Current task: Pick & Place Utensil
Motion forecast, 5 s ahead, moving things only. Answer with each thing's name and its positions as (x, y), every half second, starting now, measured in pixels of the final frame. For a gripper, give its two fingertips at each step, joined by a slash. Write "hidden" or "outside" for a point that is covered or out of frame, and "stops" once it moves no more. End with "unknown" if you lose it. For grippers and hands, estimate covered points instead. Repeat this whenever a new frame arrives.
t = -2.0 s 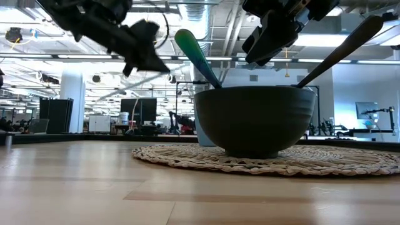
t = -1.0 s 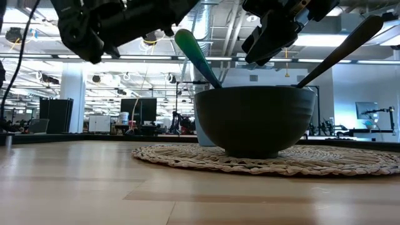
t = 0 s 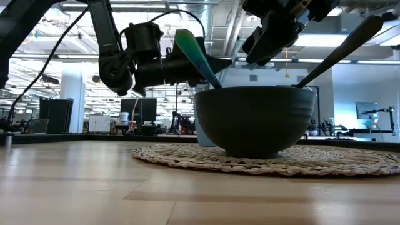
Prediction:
light blue plastic utensil: (218, 89) (225, 84) (228, 81) stops
robot's left gripper: (231, 61)/(231, 61) (230, 65)/(233, 61) (222, 56)/(224, 52) (209, 47)/(209, 47) (163, 30)/(162, 30) (127, 47)/(127, 47) (116, 51)/(116, 51) (114, 61)/(114, 60) (114, 60)/(114, 60) (114, 60)/(114, 60) (115, 67)/(115, 67)
robot's right gripper: (248, 61)/(248, 61) (248, 61)/(248, 61) (248, 61)/(248, 61) (248, 60)/(248, 61) (248, 60)/(248, 61) (248, 60)/(248, 60) (241, 53)/(241, 54) (239, 51)/(239, 51) (225, 16)/(225, 16) (237, 2)/(237, 2) outside

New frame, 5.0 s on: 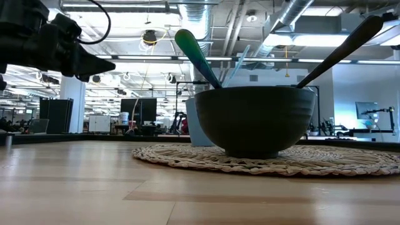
robot's left gripper: (115, 67)/(115, 67) (116, 81)/(116, 81) (115, 92)/(115, 92) (121, 76)/(121, 76) (122, 73)/(122, 72) (113, 44)/(113, 44) (120, 55)/(120, 55) (121, 61)/(121, 61) stops
robot's right gripper: outside outside outside outside outside outside outside outside (306, 18)/(306, 18) (302, 52)/(302, 52) (303, 63)/(303, 64)

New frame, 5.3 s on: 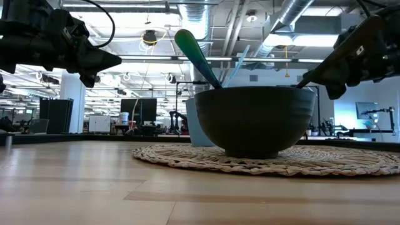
robot's left gripper: (121, 61)/(121, 60) (121, 61)/(121, 60) (121, 61)/(121, 60) (121, 61)/(121, 60) (121, 70)/(120, 70) (108, 63)/(108, 63) stops

